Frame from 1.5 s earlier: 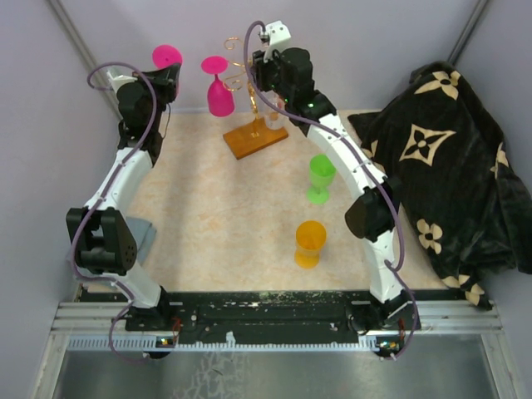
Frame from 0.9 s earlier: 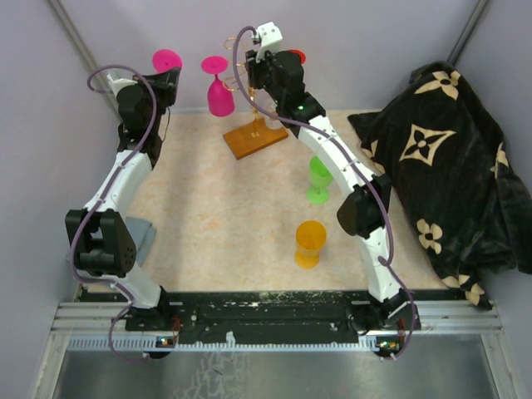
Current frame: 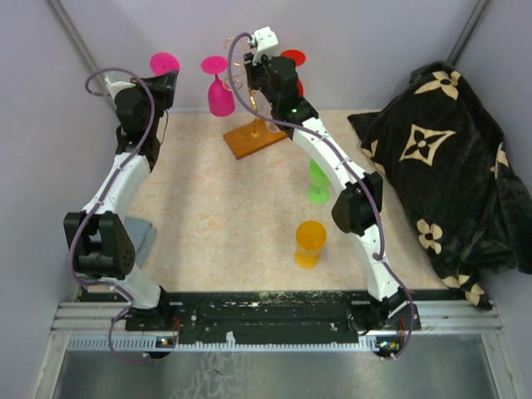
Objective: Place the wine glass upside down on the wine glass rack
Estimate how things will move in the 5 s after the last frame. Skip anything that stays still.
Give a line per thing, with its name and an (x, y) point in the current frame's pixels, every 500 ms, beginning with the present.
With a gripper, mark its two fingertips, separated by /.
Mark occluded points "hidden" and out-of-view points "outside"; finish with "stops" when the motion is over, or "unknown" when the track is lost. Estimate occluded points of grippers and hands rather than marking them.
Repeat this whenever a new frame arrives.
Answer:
robot's right gripper: (244, 64)/(250, 62) (247, 63)/(247, 63) (247, 67)/(249, 66) (271, 59)/(276, 57) (285, 79)/(290, 77) (265, 74)/(269, 73) (261, 80)/(264, 79) (261, 67)/(265, 66) (304, 57)/(308, 58) (306, 66)/(310, 71) (300, 67)/(304, 72)

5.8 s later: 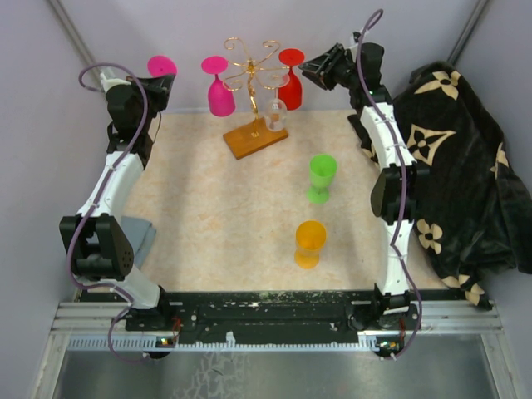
red wine glass: (290, 81) (290, 81) (290, 81) (290, 81) (290, 81) (288, 81) (288, 79) (282, 73) stops
robot's right gripper: (300, 67)/(304, 72) (299, 57)/(302, 62) (297, 48)/(300, 54) (293, 66)/(296, 71) (289, 63)/(292, 69) (288, 66)/(290, 71) (288, 63)/(291, 68) (288, 63)/(290, 66) stops

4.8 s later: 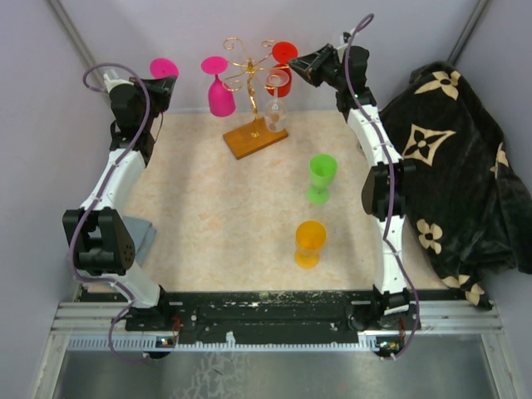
pink wine glass: (219, 90) (219, 90) (219, 90) (220, 90) (222, 89) (224, 88) (227, 88) (229, 88) stops
red wine glass: (281, 71) (282, 72) (284, 73) (285, 74) (287, 76) (288, 77) (291, 82) (292, 85) stops
clear wine glass: (276, 106) (275, 108) (273, 110) (273, 112) (272, 114) (272, 117) (271, 122) (268, 124) stops
robot's right gripper: (288, 63)/(288, 65) (285, 63)/(286, 65) (286, 66)/(287, 68) (290, 70)/(291, 71) (289, 71)/(290, 73) (291, 75)/(292, 77) (294, 81)/(294, 83) (294, 86)/(295, 88) stops

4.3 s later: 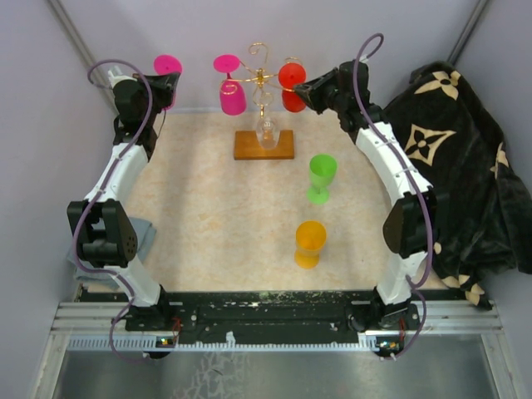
pink wine glass: (166, 82) (166, 83) (166, 83) (166, 81) (164, 76) (162, 71) (171, 66) (192, 61) (201, 51) (212, 47) (220, 49)
red wine glass: (293, 87) (293, 88) (293, 88) (292, 90) (291, 96) (291, 102) (291, 106) stops
robot's left gripper: (178, 73)/(178, 73) (178, 74)/(178, 74) (178, 74)/(178, 74) (178, 75)/(178, 75) (178, 76)/(178, 76) (177, 75)/(177, 75) (180, 52)/(180, 52) (202, 57)/(202, 57) (206, 48)/(206, 48) (215, 40)/(215, 40) (222, 45)/(222, 45)
robot's right gripper: (294, 88)/(294, 89) (290, 86)/(291, 87) (293, 90)/(293, 91) (293, 90)/(294, 92) (291, 89)/(293, 95) (293, 92)/(296, 99) (309, 93)/(311, 97) (317, 96)/(321, 100) (317, 99)/(320, 103) (317, 104)/(320, 108) (317, 104)/(321, 108)

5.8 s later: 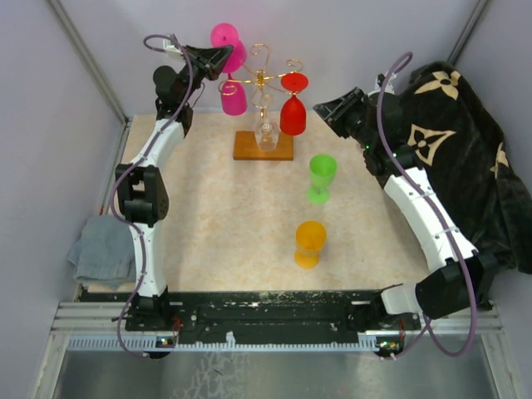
pink wine glass: (229, 48) (234, 48) (237, 49) (238, 50) (237, 52) (232, 51) (224, 46) (216, 43) (202, 41) (190, 43) (187, 45)
robot's left gripper: (232, 47)/(232, 47) (237, 47)/(237, 47) (240, 49)/(240, 49) (241, 49)/(241, 49) (240, 49)/(240, 49) (238, 48)/(238, 48) (232, 42)/(232, 42) (229, 40)/(229, 40) (217, 39)/(217, 39) (198, 39)/(198, 39) (197, 39)/(197, 39)
robot's right gripper: (317, 106)/(320, 109) (317, 107)/(321, 110) (317, 107)/(321, 110) (317, 108)/(320, 111) (318, 107)/(321, 111) (317, 109)/(321, 112) (318, 110)/(321, 113) (318, 111)/(321, 115) (317, 106)/(320, 110) (304, 70)/(307, 73) (290, 47)/(292, 50)

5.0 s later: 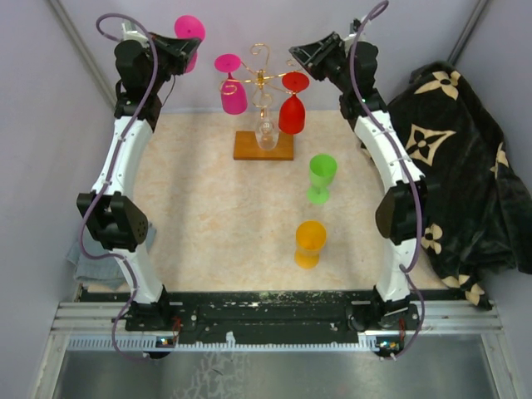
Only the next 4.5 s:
robot's right gripper: (291, 50)/(293, 53) (276, 32)/(278, 35) (270, 40)/(272, 44) (264, 45)/(266, 48) (265, 44)/(267, 46) (264, 48)/(266, 50) (264, 48)/(266, 49) (261, 43)/(263, 45) (268, 25)/(270, 26) (278, 57)/(280, 59)

